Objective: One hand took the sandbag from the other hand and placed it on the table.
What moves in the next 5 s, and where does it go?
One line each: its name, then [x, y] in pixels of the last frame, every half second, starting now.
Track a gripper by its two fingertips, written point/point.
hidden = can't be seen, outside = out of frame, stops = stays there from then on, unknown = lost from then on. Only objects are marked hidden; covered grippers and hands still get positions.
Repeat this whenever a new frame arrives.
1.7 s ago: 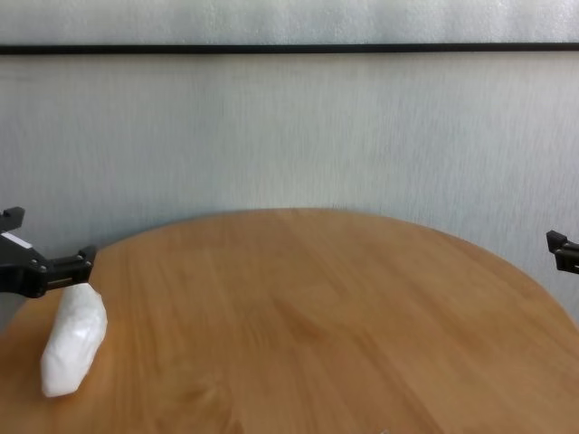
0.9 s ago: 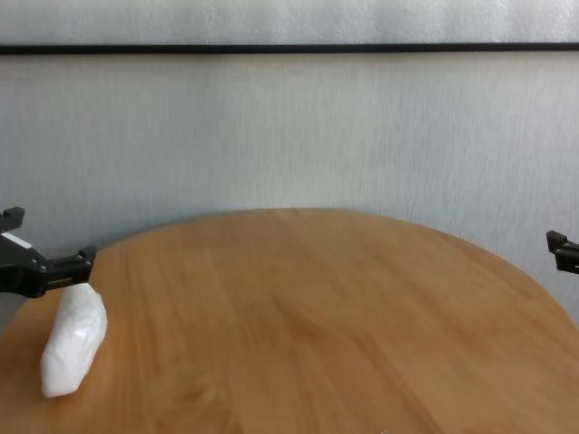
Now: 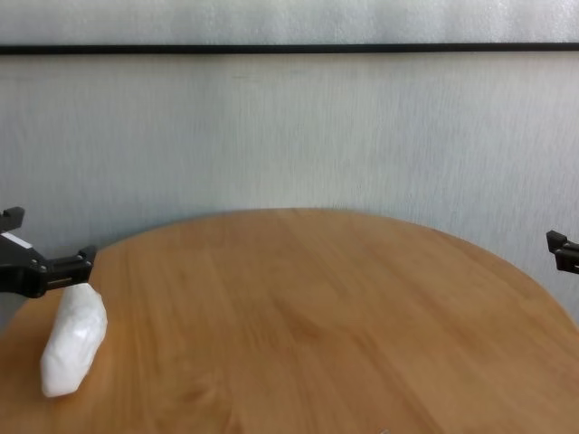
robot's left gripper: [27, 201]/[95, 236] [29, 201]/[97, 237] [33, 210]/[101, 246] [30, 240]/[99, 266] [16, 273]/[89, 287] [18, 286]/[93, 296] [30, 293]/[105, 304] [35, 307]/[109, 317] [38, 318]/[111, 327] [42, 326]/[115, 335] [40, 332]/[112, 342]

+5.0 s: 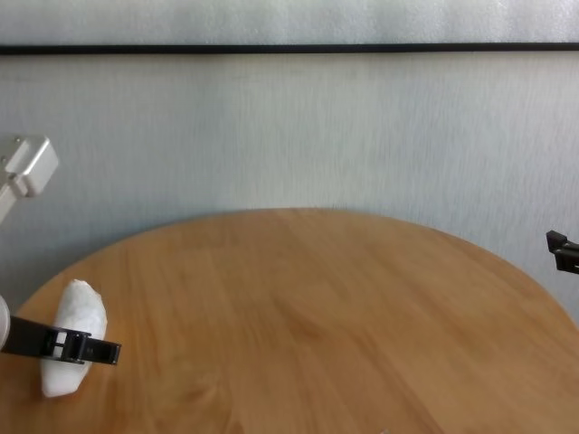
robot's left gripper: [40, 332]/[112, 342] [37, 332]/[110, 342] [39, 327]/[111, 339] [40, 320]/[112, 333] [40, 320]/[112, 333] [39, 321]/[111, 335] [37, 320]/[109, 334] [44, 322]/[104, 333] [54, 324]/[94, 332] [58, 326]/[90, 332] [59, 326]/[89, 332]

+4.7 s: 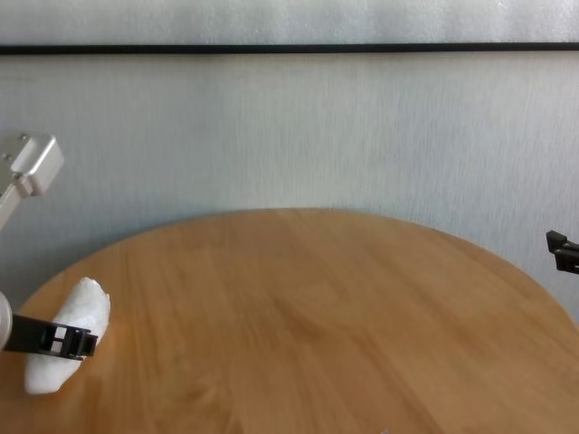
white sandbag: [69, 336] [69, 336] [69, 336] [69, 336] [69, 336] [69, 336] [69, 336] [68, 333] [92, 308] [123, 272] [168, 223]
robot's left gripper: [58, 326]/[89, 332] [59, 326]/[88, 332] [59, 326]/[88, 332] [59, 326]/[88, 332] [59, 326]/[88, 332] [59, 326]/[88, 332] [59, 326]/[88, 331] [61, 320]/[91, 326] [79, 302]/[108, 308] [108, 264]/[136, 270] [155, 213]/[182, 217]

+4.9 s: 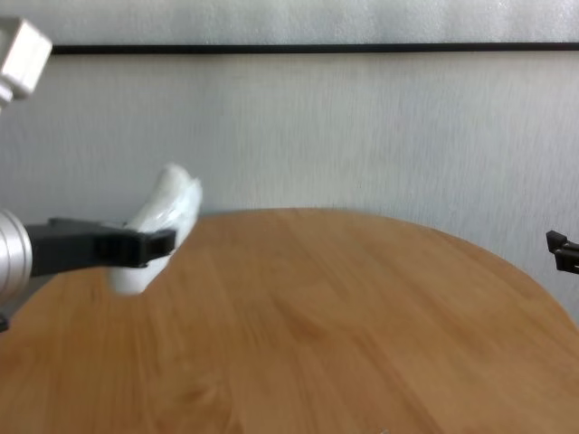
white sandbag: [157, 230] [213, 194] [268, 155] [308, 166] [316, 165] [324, 163] [331, 162] stops
robot's left gripper: [145, 222]/[172, 227] [198, 178]/[225, 183] [248, 148]/[274, 153] [289, 148]/[316, 156] [310, 150]/[337, 159] [316, 142]/[343, 151] stops
robot's right gripper: [546, 237]/outside [546, 237]/outside [546, 237]/outside [546, 237]/outside [546, 237]/outside [546, 237]/outside [546, 237]/outside [546, 237]/outside [546, 237]/outside [544, 237]/outside [531, 229]/outside

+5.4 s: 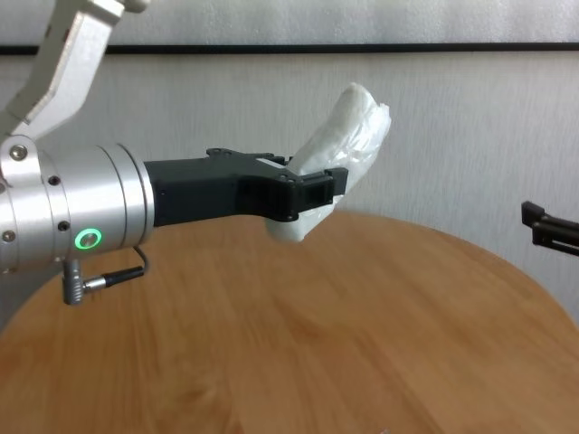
robot's right gripper: [521, 207]/outside [523, 170]/outside [517, 132]/[571, 155] [498, 112]/[541, 153] [489, 121]/[531, 163] [477, 120]/[515, 166] [446, 99]/[477, 153] [398, 91]/[429, 147] [358, 89]/[390, 145] [336, 88]/[368, 145] [329, 93]/[361, 150]

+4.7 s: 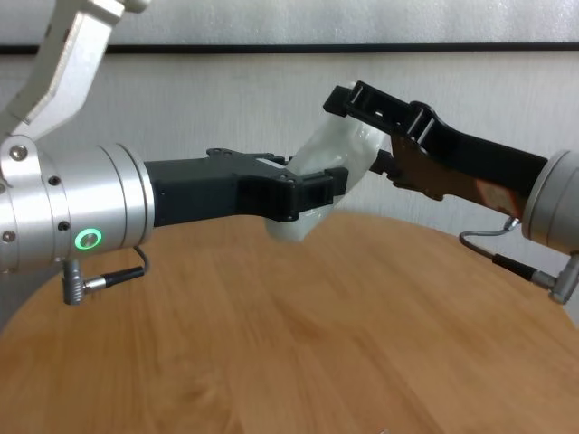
robot's left gripper: [314, 145]/[341, 154] [314, 145]/[341, 153] [314, 145]/[341, 154] [314, 145]/[341, 154] [314, 145]/[341, 154] [314, 145]/[341, 154] [314, 145]/[341, 153] [314, 144]/[341, 153] [312, 143]/[346, 154] [303, 141]/[357, 158] [296, 139]/[362, 160]
robot's right gripper: [333, 89]/[365, 146] [328, 95]/[360, 152] [328, 99]/[359, 154] [331, 102]/[357, 147] [335, 107]/[354, 142] [335, 108]/[354, 141] [334, 107]/[353, 141] [331, 107]/[349, 142] [332, 106]/[349, 143] [334, 108]/[351, 145] [335, 112]/[353, 148]

